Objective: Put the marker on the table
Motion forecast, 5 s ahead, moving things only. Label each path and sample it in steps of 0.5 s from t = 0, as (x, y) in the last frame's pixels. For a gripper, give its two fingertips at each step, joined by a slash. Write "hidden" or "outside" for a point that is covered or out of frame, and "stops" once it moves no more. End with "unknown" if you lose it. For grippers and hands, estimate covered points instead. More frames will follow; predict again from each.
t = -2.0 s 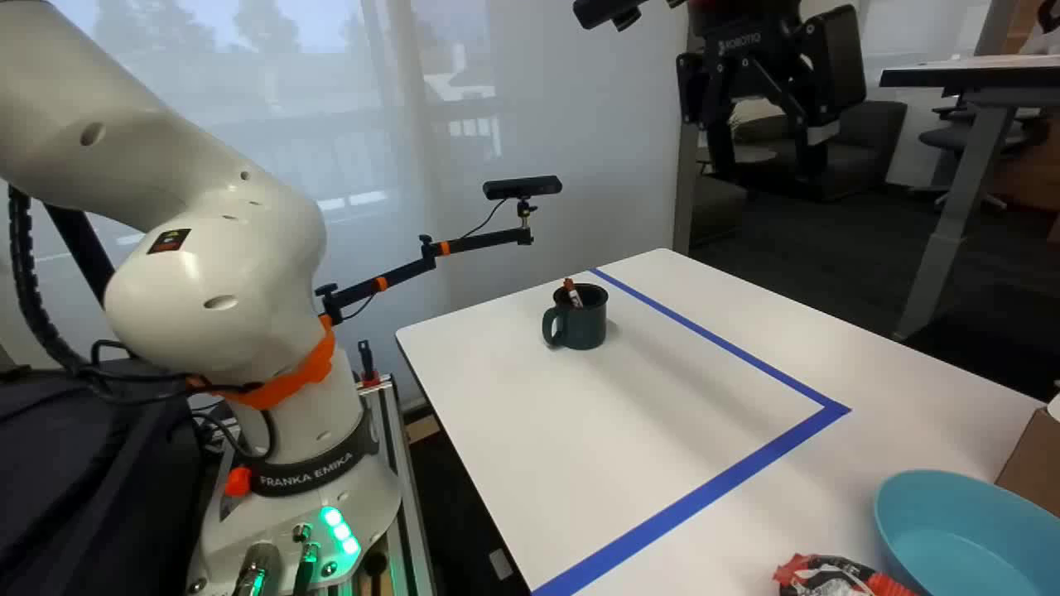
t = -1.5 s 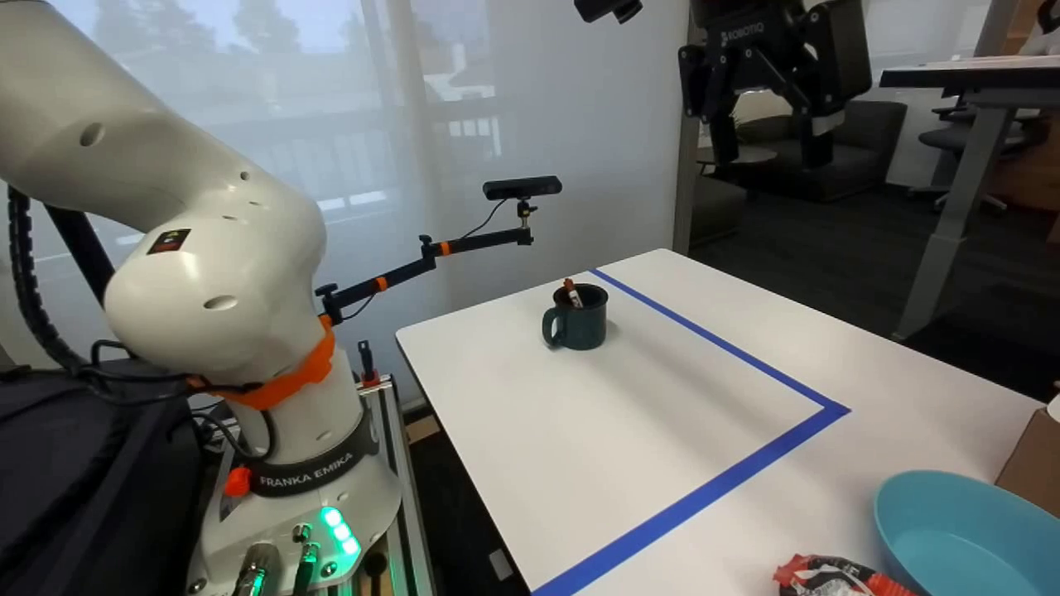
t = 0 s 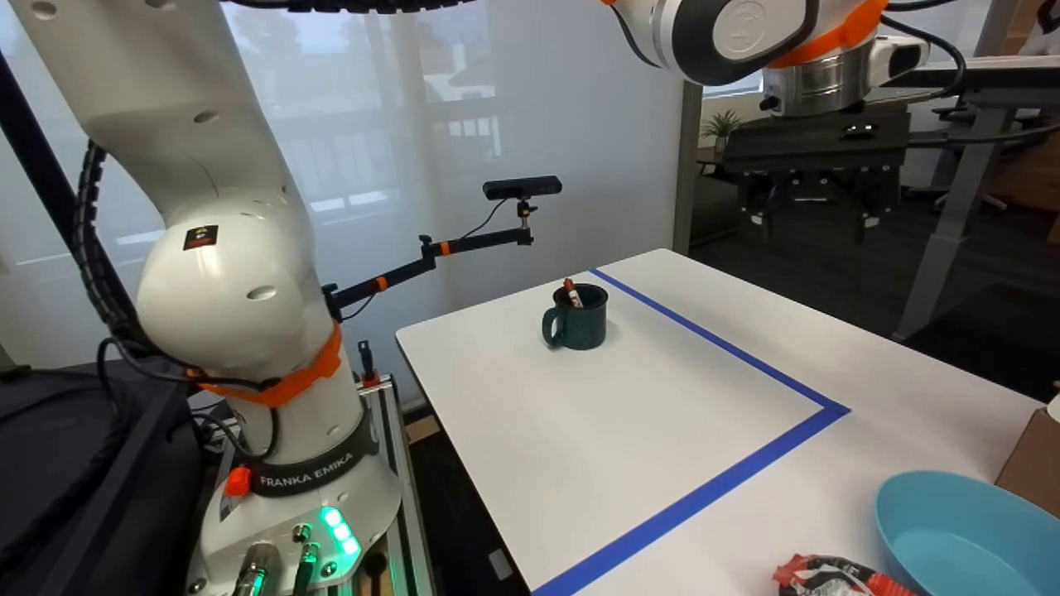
gripper: (857, 241)/(772, 239) (810, 199)/(738, 210) (731, 177)/(676, 190) (661, 195)/(615, 198) (659, 200)/(613, 202) (638, 220)/(597, 221) (615, 233)/(578, 233) (591, 239)/(555, 238) (570, 253)/(533, 248) (561, 265)/(520, 257) (580, 271)/(538, 269)

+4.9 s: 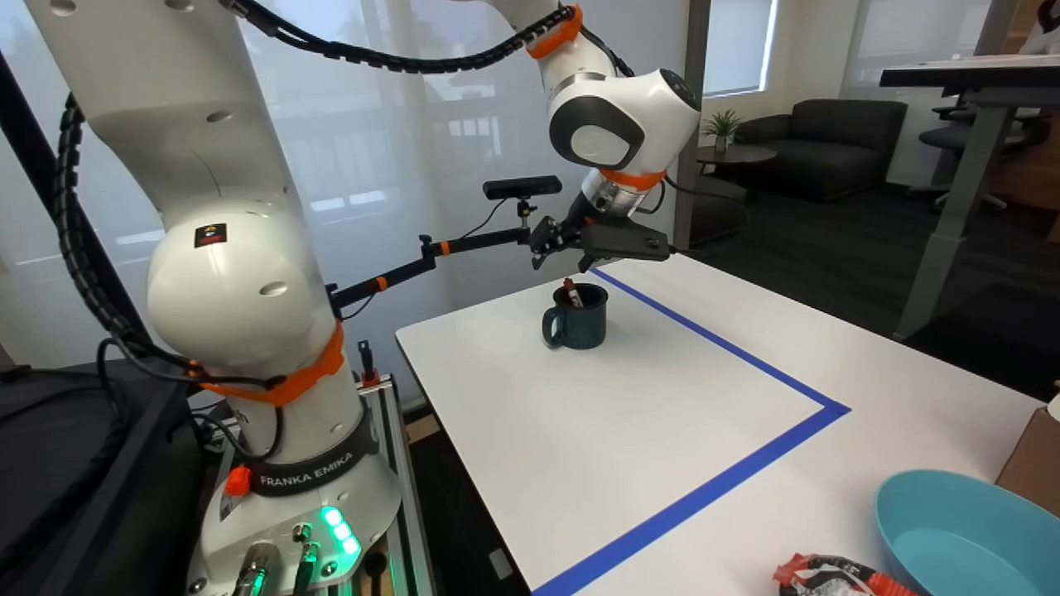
white marker with red cap: (578, 305) (578, 305) (578, 305) (578, 305) (578, 305) (578, 305) (578, 305) (578, 305) (578, 305) (579, 298) (581, 283)
gripper: (579, 270)/(536, 268) (573, 279)/(547, 280) (591, 288)/(565, 291) (608, 284)/(584, 290) (604, 277)/(582, 283) (597, 281)/(574, 286) (591, 286)/(569, 290) (587, 289)/(565, 294) (580, 296)/(562, 299) (576, 299)/(569, 300) (581, 279)/(574, 281)

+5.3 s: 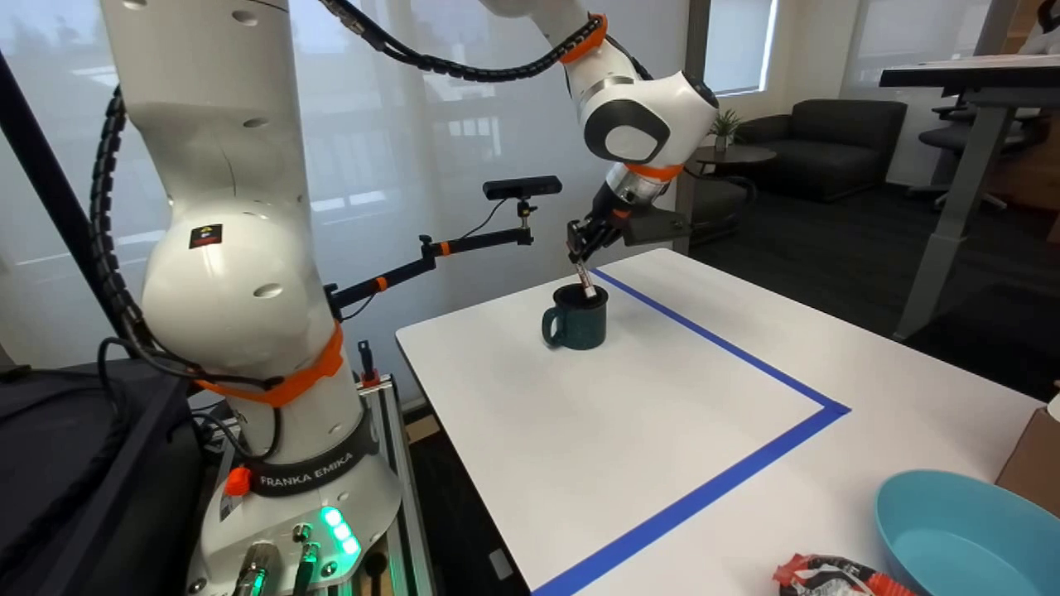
white marker with red cap: (583, 273) (576, 289) (563, 315) (545, 330) (535, 336) (525, 341) (516, 345) (508, 347) (500, 349) (492, 350) (484, 351)
gripper: (580, 260)/(573, 261) (577, 274)/(569, 274) (565, 299)/(556, 298) (548, 317)/(538, 315) (538, 325)/(528, 323) (527, 326)/(518, 325) (520, 326)/(511, 325) (519, 327)/(506, 326) (534, 324)/(501, 320) (549, 302)/(512, 299) (561, 270)/(521, 269)

